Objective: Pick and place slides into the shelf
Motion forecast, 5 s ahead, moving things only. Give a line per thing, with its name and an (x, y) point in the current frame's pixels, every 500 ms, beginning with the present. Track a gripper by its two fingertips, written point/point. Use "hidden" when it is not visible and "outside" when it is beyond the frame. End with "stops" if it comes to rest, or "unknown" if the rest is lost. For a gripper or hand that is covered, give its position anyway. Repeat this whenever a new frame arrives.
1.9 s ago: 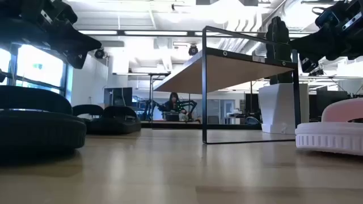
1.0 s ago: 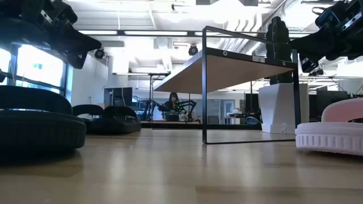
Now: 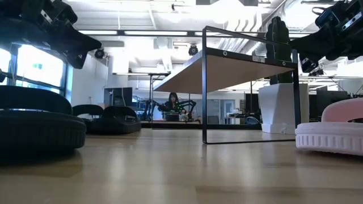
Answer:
robot's left gripper: (99, 35)/(98, 35) (99, 35)/(98, 35) (101, 34)/(101, 34) (103, 33)/(103, 33) outside (115, 19)/(115, 19) (94, 67)/(94, 67) (85, 81)/(85, 82) (81, 93)/(78, 98) (85, 95)/(83, 104) (82, 99)/(82, 107)
robot's right gripper: (287, 46)/(287, 46) (287, 46)/(287, 46) (287, 46)/(287, 46) (287, 46)/(287, 46) (287, 46)/(287, 46) (287, 46)/(287, 46) (287, 46)/(287, 46) (286, 49)/(286, 49) (283, 52)/(283, 52) (282, 54)/(282, 54) (281, 55)/(281, 55)

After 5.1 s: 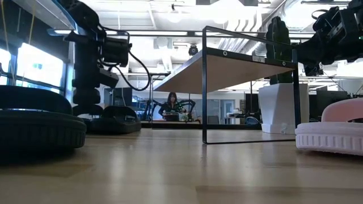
black slide sandal: (88, 118) (88, 118) (95, 101) (102, 83) (109, 24) (136, 6) (158, 21) (173, 45) (180, 58) (181, 61) (180, 65)
robot's left gripper: (82, 100)/(82, 107) (84, 101)/(84, 103) (84, 101)/(84, 101) (99, 71)/(99, 71) (114, 17)/(114, 17) outside outside (181, 35)/(181, 35) (194, 45)/(194, 45) (194, 52)/(194, 52) (194, 57)/(194, 57)

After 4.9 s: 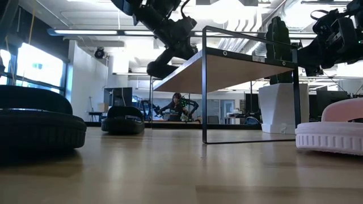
robot's left gripper: (194, 56)/(194, 56) (195, 56)/(193, 58) (191, 59)/(188, 63) (189, 58)/(185, 64) (176, 52)/(171, 57) (145, 30)/(144, 32) (118, 52)/(119, 51) (114, 81)/(115, 81) (110, 91)/(109, 93) (110, 97)/(109, 103) (118, 93)/(117, 100)

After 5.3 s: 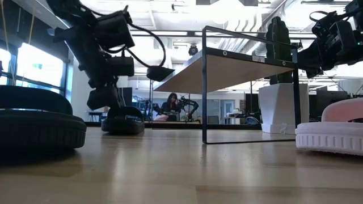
black slide sandal: (123, 121) (122, 121) (120, 120) (118, 106) (111, 71) (104, 36) (114, 19) (149, 29) (185, 40) (198, 50) (196, 55)
robot's left gripper: (116, 94)/(116, 102) (113, 98)/(113, 104) (117, 102)/(117, 104) (116, 103)/(116, 103) (115, 81)/(115, 81) (106, 40)/(106, 40) outside outside (206, 13)/(206, 13) (211, 41)/(211, 41) (208, 44)/(208, 44)

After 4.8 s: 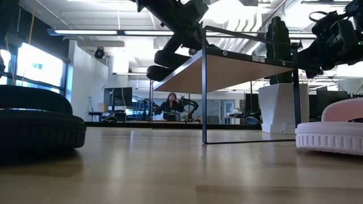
robot's left gripper: (208, 44)/(208, 44) (207, 47)/(207, 47) (207, 46)/(206, 48) (208, 44)/(206, 47) (205, 46)/(203, 50) (198, 47)/(195, 51) (175, 23)/(174, 26) outside outside outside outside

